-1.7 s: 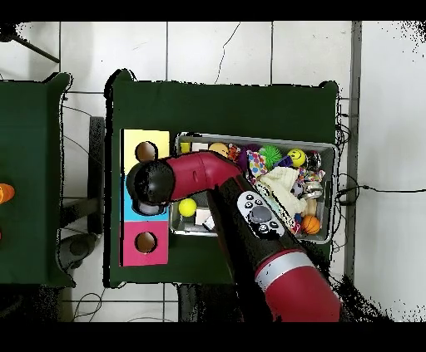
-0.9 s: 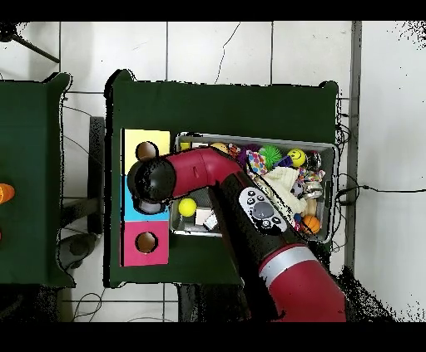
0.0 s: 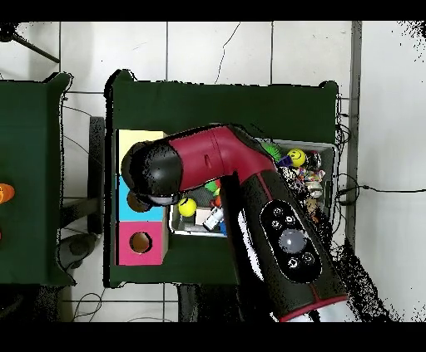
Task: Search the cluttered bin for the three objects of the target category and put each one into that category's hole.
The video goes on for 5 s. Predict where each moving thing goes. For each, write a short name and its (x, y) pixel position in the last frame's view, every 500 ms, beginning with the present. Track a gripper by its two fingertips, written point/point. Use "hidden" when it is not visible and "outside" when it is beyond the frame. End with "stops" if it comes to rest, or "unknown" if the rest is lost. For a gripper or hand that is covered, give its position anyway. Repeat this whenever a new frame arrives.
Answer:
gripper: (167, 176)/(183, 178) (170, 167)/(186, 169) (199, 165)/(214, 168) (221, 173)/(234, 175) (226, 174)/(239, 175) (235, 170)/(249, 171) (255, 166)/(270, 166) (249, 167)/(264, 166) (233, 168)/(247, 166) (222, 168)/(236, 166) (220, 169)/(234, 167)

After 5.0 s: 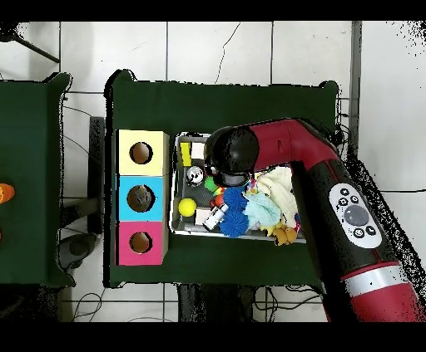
gripper: (220, 169)/(234, 167) (218, 168)/(232, 166) (216, 170)/(230, 168) (214, 174)/(227, 172) (211, 174)/(224, 171) (210, 174)/(224, 171) (211, 174)/(225, 172) (215, 175)/(229, 173) (218, 176)/(231, 174) (221, 176)/(235, 173) (225, 172)/(239, 169)

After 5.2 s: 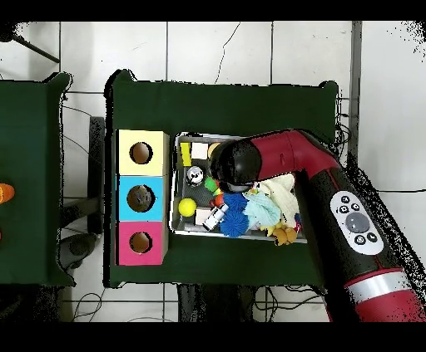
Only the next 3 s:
gripper: (226, 170)/(239, 168) (229, 165)/(243, 163) (240, 164)/(254, 162) (248, 148)/(263, 147) (242, 142)/(256, 141) (240, 148)/(253, 146) (249, 160)/(262, 159)

